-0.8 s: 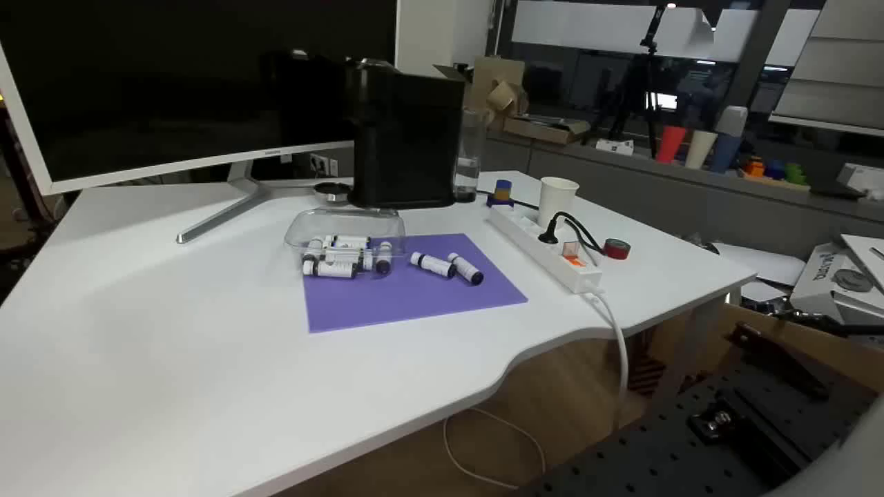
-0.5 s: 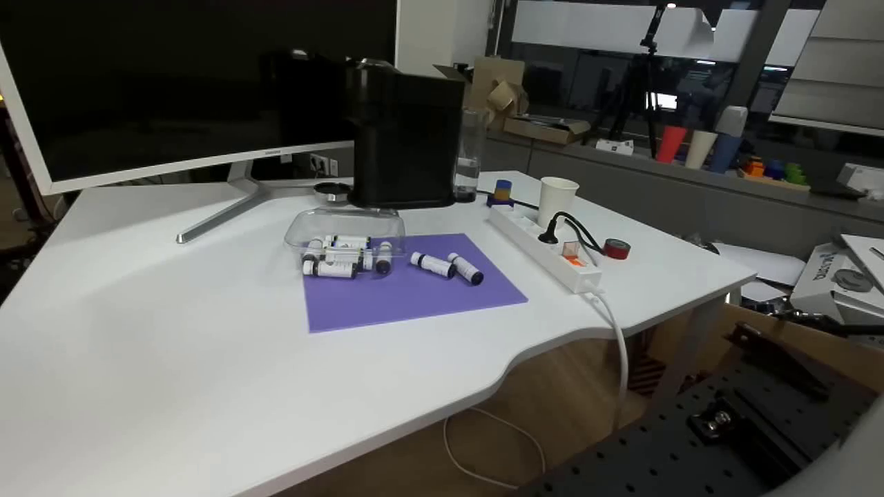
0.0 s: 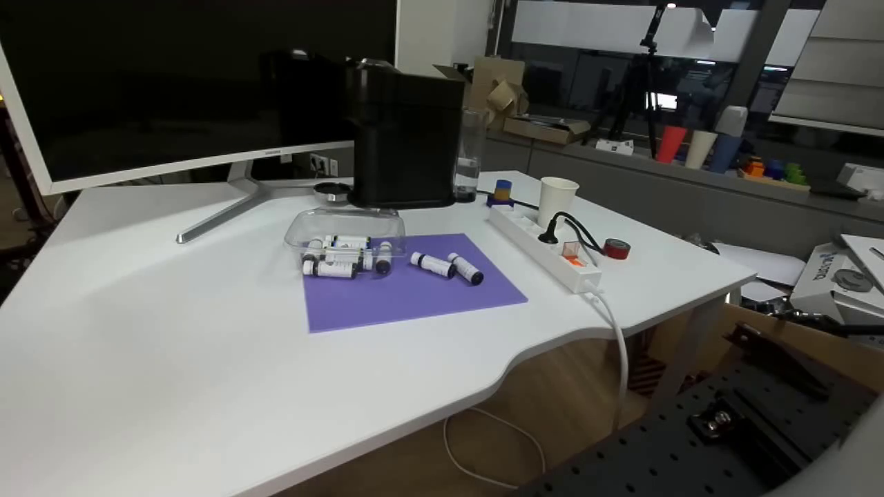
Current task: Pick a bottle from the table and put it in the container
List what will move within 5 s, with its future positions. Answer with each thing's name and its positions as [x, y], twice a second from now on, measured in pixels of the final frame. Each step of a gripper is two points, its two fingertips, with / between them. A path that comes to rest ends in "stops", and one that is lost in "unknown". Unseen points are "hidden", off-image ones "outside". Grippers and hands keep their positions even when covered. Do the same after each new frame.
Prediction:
small bottle with white label: [466, 269] [466, 269] [466, 269] [466, 269] [466, 269] [466, 269] [466, 269] [466, 269] [466, 269] [463, 249] [438, 204]
black robot gripper: outside [482, 64]/[541, 41] [468, 105]/[519, 90] [453, 141]/[498, 132] [452, 171]/[497, 164] [456, 223]/[503, 216] [459, 254]/[502, 247] [461, 267]/[495, 261] [464, 280]/[489, 274] [460, 260]/[476, 256] [434, 215]/[447, 213]

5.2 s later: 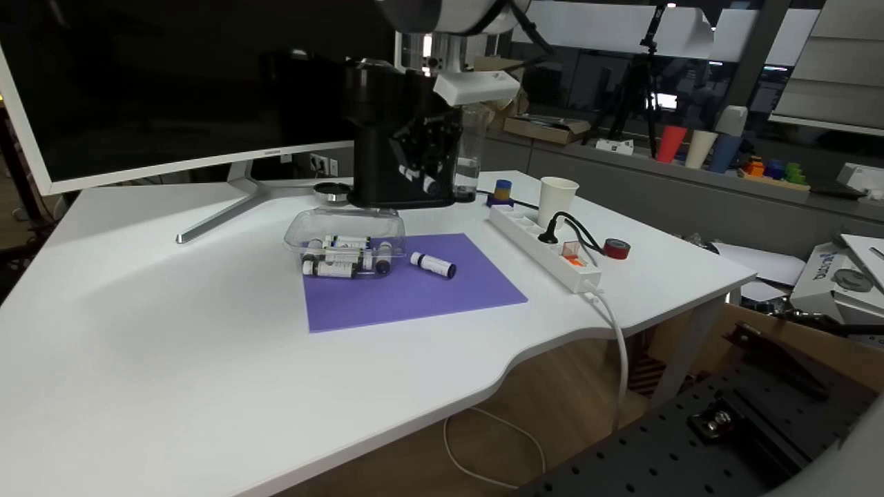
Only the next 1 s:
small bottle with white label: [421, 179] [372, 181] [361, 213]
black robot gripper: [417, 191]/[430, 188] [368, 193]/[380, 190] [356, 222]/[371, 220]

